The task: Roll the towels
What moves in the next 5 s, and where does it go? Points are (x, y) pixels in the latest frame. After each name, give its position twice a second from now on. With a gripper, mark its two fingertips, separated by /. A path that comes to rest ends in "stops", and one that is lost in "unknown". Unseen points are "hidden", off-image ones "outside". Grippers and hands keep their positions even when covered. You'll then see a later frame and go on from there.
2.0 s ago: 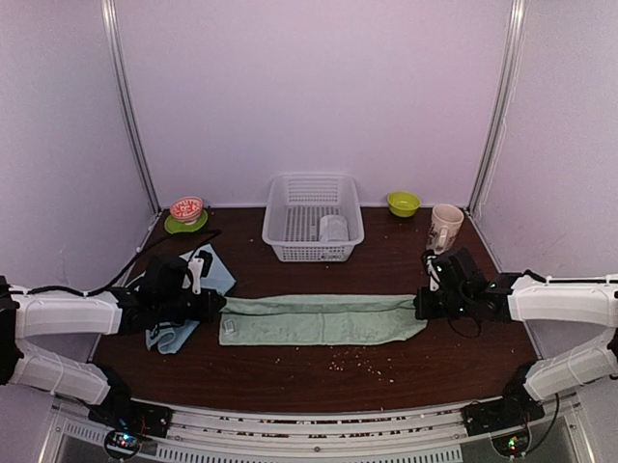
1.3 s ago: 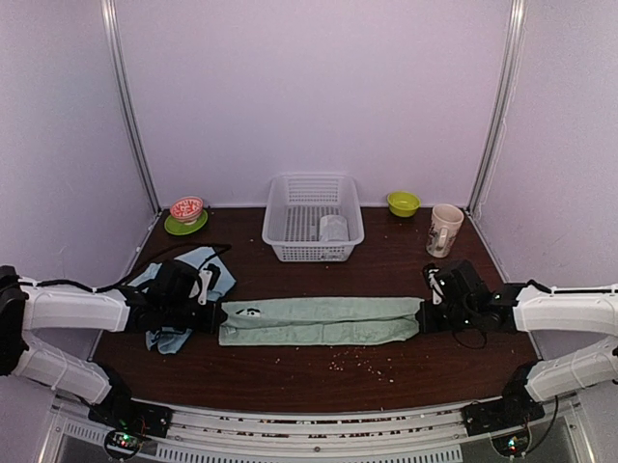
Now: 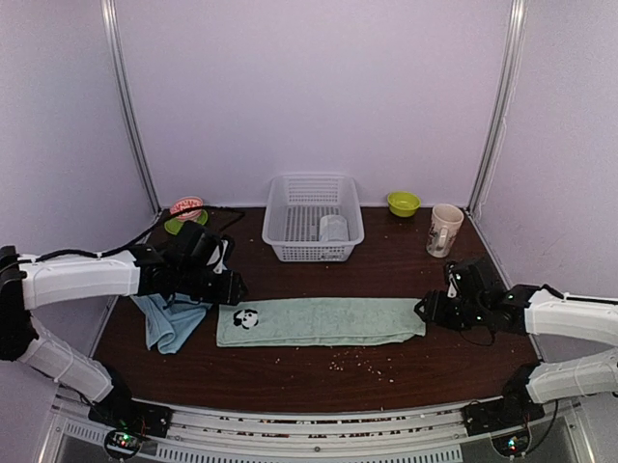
green panda towel: (320, 321) (320, 321) (320, 321) (320, 325) (320, 329) (320, 329) (320, 329) (320, 329) (329, 329) (338, 329) (338, 329)
robot's left gripper: (231, 293)/(248, 294) (261, 318)/(270, 319) (272, 328)/(273, 328) (264, 334)/(265, 334) (238, 333)/(255, 336) (230, 331)/(247, 334) (239, 325)/(256, 329) (237, 322)/(253, 325) (235, 328)/(251, 331) (229, 324)/(246, 325) (223, 330)/(240, 332)
robot's right gripper: (416, 308)/(434, 314) (407, 314)/(423, 325) (398, 301)/(409, 312) (419, 324)/(434, 333) (418, 322)/(434, 330) (426, 323)/(426, 323) (429, 309)/(440, 313) (392, 326)/(404, 325) (407, 330)/(419, 329) (425, 310)/(439, 311) (435, 324)/(445, 326)

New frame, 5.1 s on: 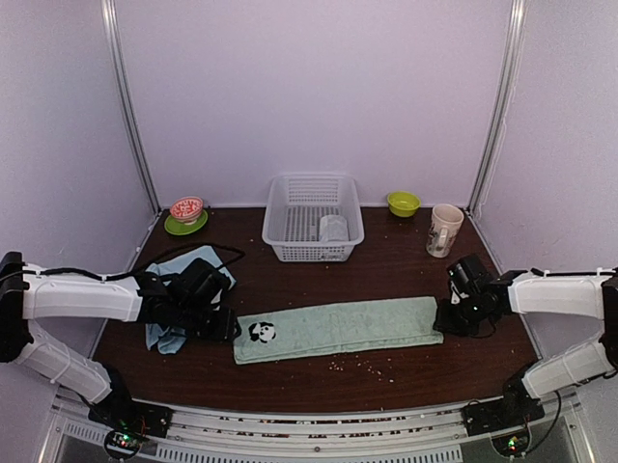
robot's left gripper: (223, 331)/(240, 332) (222, 332)/(239, 333) (221, 332)/(238, 333) (221, 332)/(238, 333) (221, 334)/(238, 335) (220, 335)/(238, 336) (226, 349)/(241, 349) (232, 357)/(242, 357) (237, 355)/(239, 355) (235, 351)/(236, 351) (232, 349)/(232, 349)
robot's right gripper: (435, 326)/(443, 328) (435, 326)/(440, 327) (439, 326)/(439, 326) (440, 326)/(440, 326) (439, 337)/(439, 337) (442, 341)/(442, 341) (442, 340)/(442, 340) (442, 340)/(442, 340) (442, 340)/(442, 340) (442, 339)/(442, 339) (446, 335)/(446, 335)

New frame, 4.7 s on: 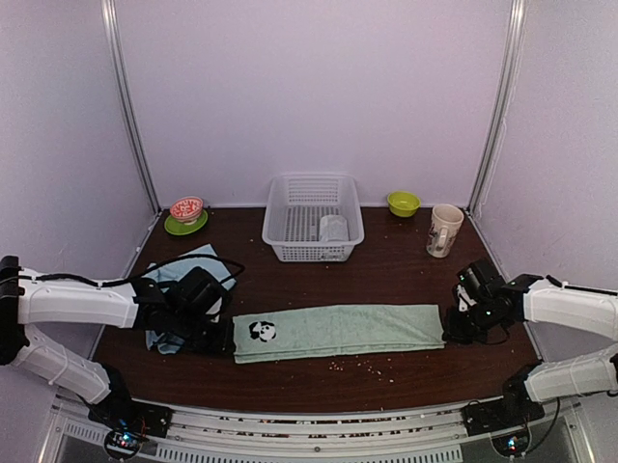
green panda towel: (338, 331) (339, 332) (341, 334) (341, 334) (342, 334) (341, 336) (332, 340) (326, 340) stops
robot's left gripper: (233, 349)/(234, 349) (230, 348)/(230, 348) (227, 355)/(227, 355) (233, 340)/(235, 340) (274, 344)/(274, 344) (271, 354)/(271, 354) (259, 356)/(268, 359) (284, 311)/(298, 317) (287, 352)/(297, 357) (285, 355)/(293, 360) (285, 354)/(299, 364)
robot's right gripper: (444, 337)/(444, 337) (447, 335)/(447, 335) (448, 344)/(448, 344) (438, 318)/(457, 323) (420, 311)/(428, 314) (421, 309)/(430, 310) (425, 297)/(440, 298) (412, 304)/(425, 305) (406, 318)/(419, 318) (410, 317)/(423, 315) (409, 310)/(430, 308)

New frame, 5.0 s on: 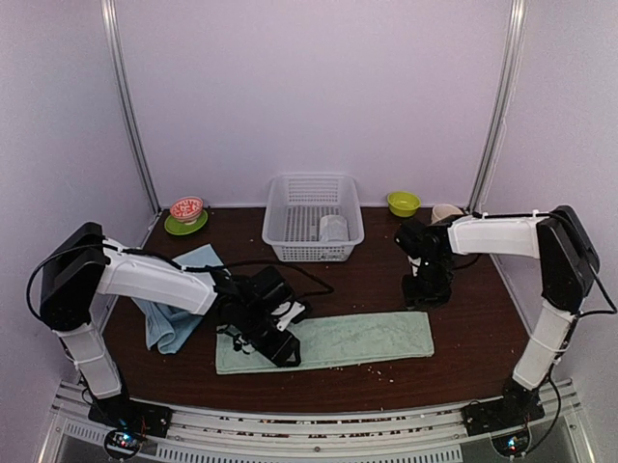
green panda towel: (325, 340) (329, 338) (332, 336) (336, 333) (336, 333) (336, 333) (342, 331) (353, 329) (348, 329) (333, 330) (320, 329)
robot's left gripper: (284, 354)/(299, 364) (282, 308)/(301, 316) (249, 333)/(263, 337) (264, 321)/(278, 324) (260, 317)/(277, 321) (258, 315)/(274, 318) (255, 317)/(272, 321) (253, 313)/(270, 316) (248, 309)/(266, 311) (229, 312)/(247, 313) (213, 320)/(231, 321)
robot's right gripper: (409, 308)/(430, 306) (393, 334)/(411, 333) (400, 342)/(417, 341) (413, 335)/(431, 333) (430, 317)/(448, 326) (432, 330)/(447, 339) (433, 338)/(434, 338) (449, 309)/(449, 309) (430, 287)/(430, 287) (353, 289)/(353, 289) (304, 296)/(305, 296)

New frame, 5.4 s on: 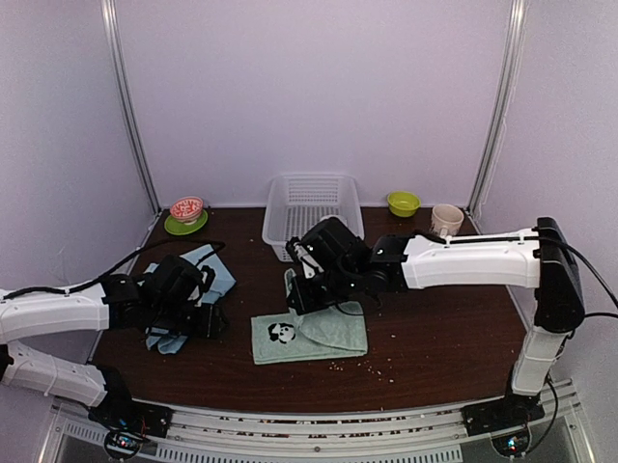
robot's left gripper: (210, 324)/(228, 325) (210, 325)/(227, 326) (209, 326)/(227, 328) (211, 328)/(229, 330) (231, 329)/(250, 328) (246, 319)/(265, 311) (262, 323)/(280, 315) (266, 322)/(283, 314) (267, 321)/(282, 315) (269, 322)/(284, 315) (270, 327)/(285, 321)
robot's right gripper: (289, 303)/(289, 303) (275, 311)/(275, 311) (272, 325)/(272, 325) (272, 328)/(272, 328) (273, 330)/(273, 330) (270, 331)/(271, 331) (272, 338)/(280, 336) (309, 318)/(322, 315) (336, 323)/(347, 320) (357, 326)/(359, 325) (356, 316)/(367, 313)

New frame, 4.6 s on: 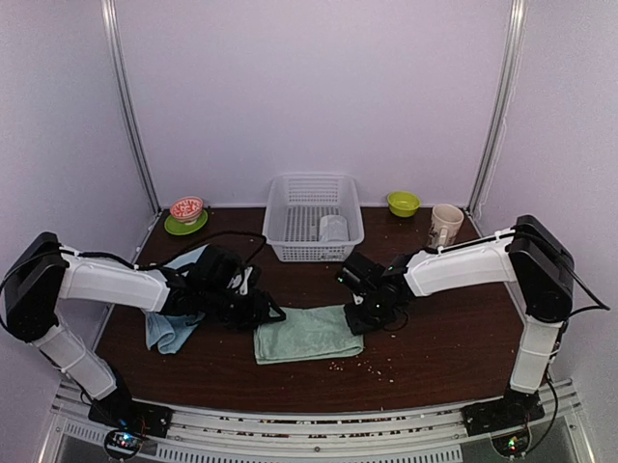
green panda towel: (308, 334) (309, 334) (311, 335) (313, 336) (315, 337) (318, 334) (323, 330) (323, 330) (324, 329) (324, 329) (332, 333)
robot's left gripper: (269, 323)/(284, 317) (271, 325)/(286, 319) (273, 324)/(288, 318) (268, 327)/(284, 322) (250, 313)/(269, 313) (268, 313)/(286, 315) (275, 310)/(292, 312) (287, 321)/(298, 323) (283, 309)/(302, 312) (283, 315)/(302, 321) (281, 327)/(299, 334)
robot's right gripper: (359, 326)/(361, 325) (349, 313)/(359, 310) (357, 345)/(362, 343) (363, 346)/(371, 343) (356, 309)/(364, 307) (361, 312)/(366, 311) (367, 305)/(376, 306) (372, 343)/(377, 343) (377, 323)/(395, 323) (369, 323)/(383, 329) (374, 329)/(374, 329)

